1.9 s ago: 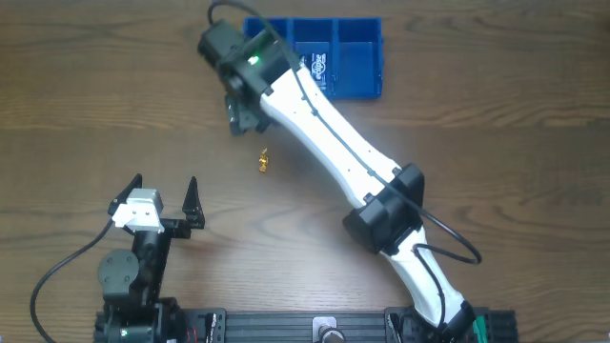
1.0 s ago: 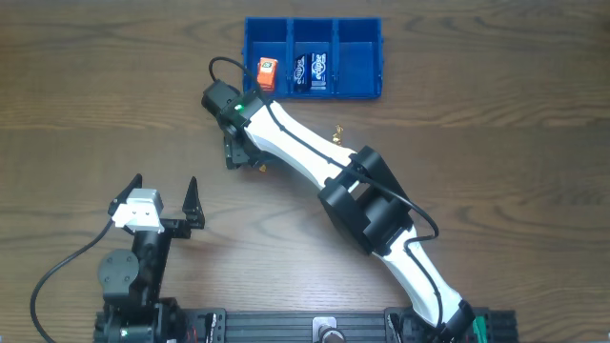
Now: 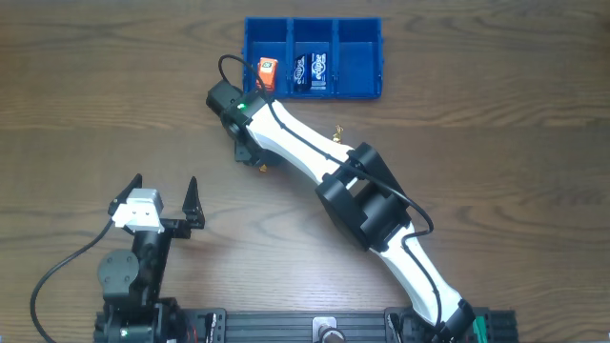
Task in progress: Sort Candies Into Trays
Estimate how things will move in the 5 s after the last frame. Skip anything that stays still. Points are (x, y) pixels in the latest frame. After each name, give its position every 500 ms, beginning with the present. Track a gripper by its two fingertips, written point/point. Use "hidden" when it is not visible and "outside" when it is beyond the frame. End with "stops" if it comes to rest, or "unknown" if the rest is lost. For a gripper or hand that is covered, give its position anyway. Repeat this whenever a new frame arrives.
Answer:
gold wrapped candy: (263, 160) (270, 143) hidden hidden (361, 65) hidden hidden hidden (355, 75) stops
robot's right gripper: (262, 160)/(270, 160) (271, 138)/(277, 138) (357, 28)/(364, 29) (370, 27)/(376, 28) (363, 29)/(374, 30) (343, 41)/(383, 44) (314, 111)/(358, 111) (319, 166)/(358, 166) (324, 161)/(358, 164) (329, 158)/(353, 160) (330, 155)/(352, 157)

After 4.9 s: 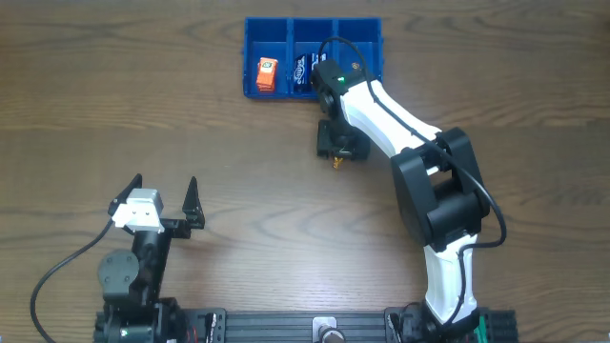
gold wrapped candy: (338, 157) (338, 157) (339, 157) (340, 157) (341, 143) hidden hidden hidden hidden (362, 66) (362, 66)
robot's right gripper: (329, 156)/(351, 158) (332, 155)/(351, 157) (336, 157)/(347, 158) (339, 157)/(344, 158) (348, 108)/(355, 109) (371, 50)/(377, 51) (361, 65)/(382, 67) (344, 71)/(387, 74) (316, 102)/(361, 103) (313, 142)/(354, 144) (318, 135)/(354, 140)

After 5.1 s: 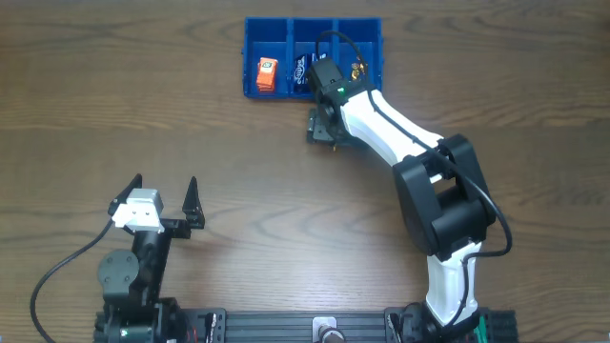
gold wrapped candy: (337, 138) (337, 138) (337, 138) hidden hidden (356, 74) (361, 85) stops
robot's right gripper: (320, 133)/(354, 138) (328, 133)/(349, 136) (333, 137)/(345, 139) (336, 135)/(342, 136) (368, 35)/(376, 36) (364, 58)/(371, 58) (344, 57)/(389, 60) (434, 27)/(492, 41) (437, 127)/(494, 136) (437, 166)/(492, 170) (426, 171)/(477, 175)

